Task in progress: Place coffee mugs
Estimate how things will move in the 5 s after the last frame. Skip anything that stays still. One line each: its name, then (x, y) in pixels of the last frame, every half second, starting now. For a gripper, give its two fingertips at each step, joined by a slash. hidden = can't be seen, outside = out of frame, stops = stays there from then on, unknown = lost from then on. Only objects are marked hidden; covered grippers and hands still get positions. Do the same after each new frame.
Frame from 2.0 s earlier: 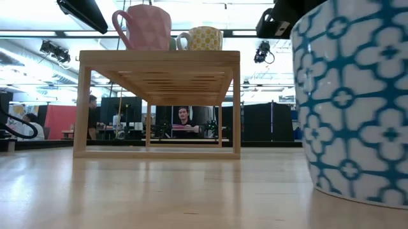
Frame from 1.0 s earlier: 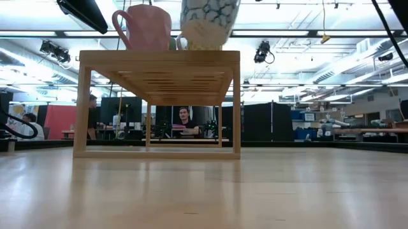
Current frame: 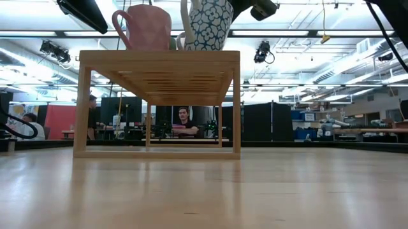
blue and white patterned mug: (207, 24) (208, 26) (208, 27) (203, 27) (199, 26) (198, 27) (197, 27) stops
robot's left gripper: (106, 33)/(106, 30) (106, 33)/(106, 30) (106, 33)/(106, 30) (106, 33)/(106, 30) (106, 33)/(106, 30) (106, 33)/(106, 30) (106, 33)/(106, 30) (106, 33)/(106, 30) (91, 15)/(87, 11) outside outside
robot's right gripper: (227, 22)/(227, 22) (227, 24)/(227, 25) (227, 25)/(228, 25) (220, 22)/(222, 23) (216, 20)/(218, 22) (216, 19)/(219, 21) (213, 17)/(221, 22) (217, 1)/(223, 9) outside outside outside

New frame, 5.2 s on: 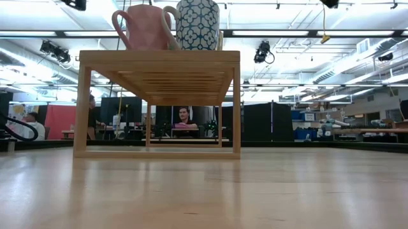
robot's left gripper: outside outside (83, 17)/(74, 13) (96, 33)/(89, 29) (95, 37)/(88, 34) (98, 39)/(91, 36) (105, 53)/(101, 50) (107, 57)/(103, 55) (107, 55)/(103, 53) (107, 52)/(104, 50) (107, 51)/(103, 49)
robot's right gripper: outside outside outside/(335, 0) (338, 11)/(331, 19) (333, 27)/(326, 32) (323, 35)/(318, 39) (320, 40)/(316, 44) stops

